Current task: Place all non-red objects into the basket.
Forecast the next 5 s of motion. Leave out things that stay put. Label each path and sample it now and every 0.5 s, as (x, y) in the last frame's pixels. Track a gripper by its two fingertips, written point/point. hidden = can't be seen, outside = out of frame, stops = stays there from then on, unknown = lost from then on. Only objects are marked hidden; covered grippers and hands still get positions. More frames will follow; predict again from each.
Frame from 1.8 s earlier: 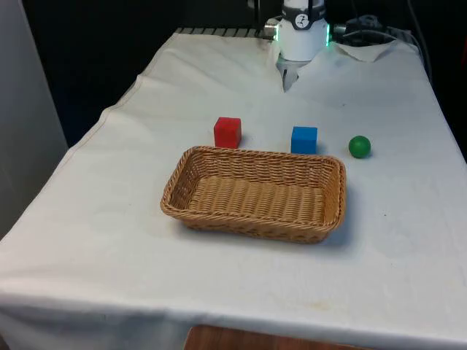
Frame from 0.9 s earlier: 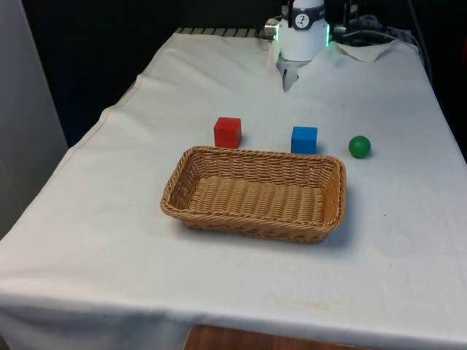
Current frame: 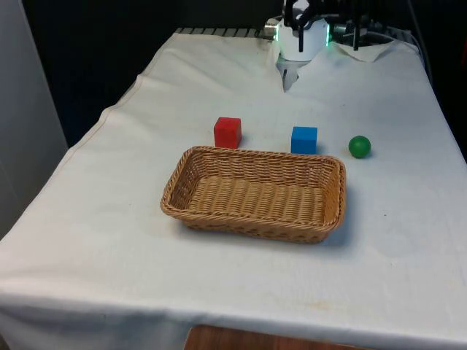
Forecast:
blue cube: (304, 142) (304, 142) (304, 142) (304, 142) (304, 142) (304, 142) (304, 142) (304, 142) (304, 142) (304, 137) (305, 124)
robot gripper: (301, 50)/(355, 50) (305, 70)/(358, 69) (306, 89)/(358, 89) (299, 107)/(349, 107) (290, 121)/(338, 122) (285, 129)/(332, 131) (284, 134)/(331, 137) (283, 140)/(329, 143) (283, 145)/(325, 147) (287, 141)/(321, 143) (291, 129)/(320, 130)

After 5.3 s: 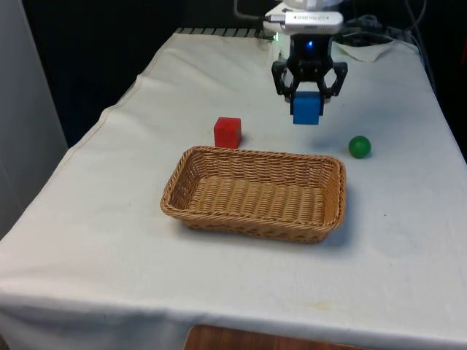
blue cube: (306, 108) (306, 85) (303, 69) (302, 69) (301, 73) (296, 91) (291, 112) (286, 133) (284, 155) (283, 178) (282, 188)
robot gripper: (292, 114)/(321, 114) (290, 90)/(322, 91) (287, 75)/(319, 75) (286, 75)/(318, 76) (284, 79)/(317, 80) (279, 97)/(313, 98) (273, 117)/(308, 120) (267, 138)/(304, 142) (266, 160)/(302, 164) (265, 183)/(300, 187) (261, 187)/(303, 192)

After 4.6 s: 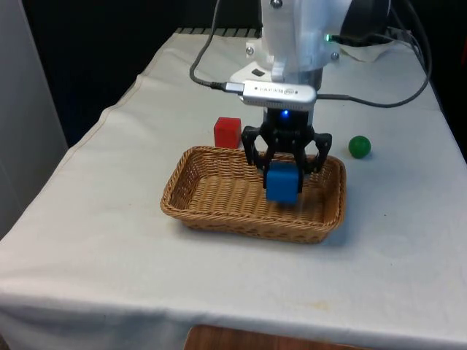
blue cube: (282, 182) (282, 189) (281, 196) (281, 201) stops
robot gripper: (265, 187)/(300, 192) (260, 187)/(304, 193) (256, 187)/(308, 193) (256, 174)/(314, 181) (268, 144)/(329, 149) (289, 115)/(352, 117) (307, 86)/(371, 86) (320, 59)/(385, 58) (331, 37)/(394, 35) (352, 26)/(410, 25) (368, 37)/(425, 37)

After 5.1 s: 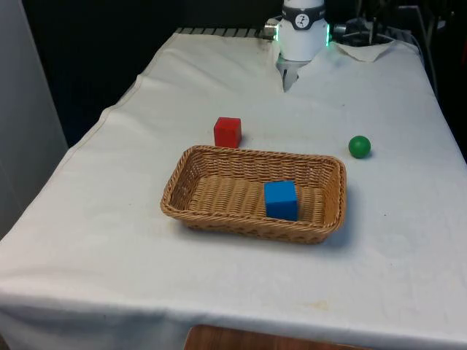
robot gripper: (371, 41)/(428, 41) (371, 58)/(427, 57) (371, 75)/(425, 74) (366, 104)/(418, 102) (350, 124)/(400, 124) (341, 130)/(390, 130) (332, 137)/(380, 137) (325, 143)/(372, 143) (328, 147)/(376, 147) (333, 151)/(377, 150) (339, 155)/(367, 155)

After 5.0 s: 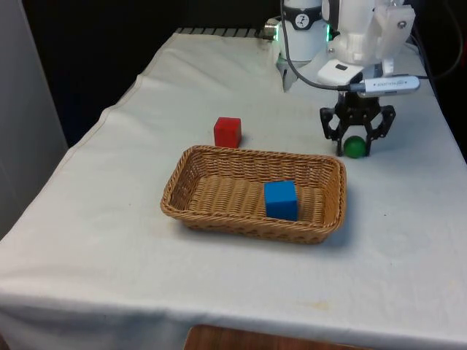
green ball: (355, 147) (356, 130) (358, 114) (344, 107) (328, 107) (306, 111) (288, 119) (274, 134) (264, 150) (253, 165) (242, 181)
robot gripper: (339, 155)/(367, 155) (341, 139)/(368, 139) (344, 123)/(370, 122) (330, 117)/(357, 117) (314, 118)/(341, 117) (292, 122)/(320, 122) (273, 129)/(303, 129) (259, 144)/(289, 145) (248, 158)/(279, 160) (238, 172)/(268, 174) (227, 186)/(258, 189)

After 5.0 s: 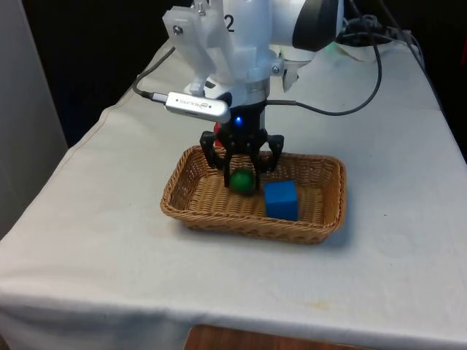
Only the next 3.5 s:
robot gripper: (227, 186)/(258, 189) (215, 180)/(268, 183) (217, 164)/(272, 166) (233, 141)/(292, 141) (247, 102)/(308, 101) (258, 64)/(320, 62) (272, 34)/(333, 31) (278, 25)/(338, 20)

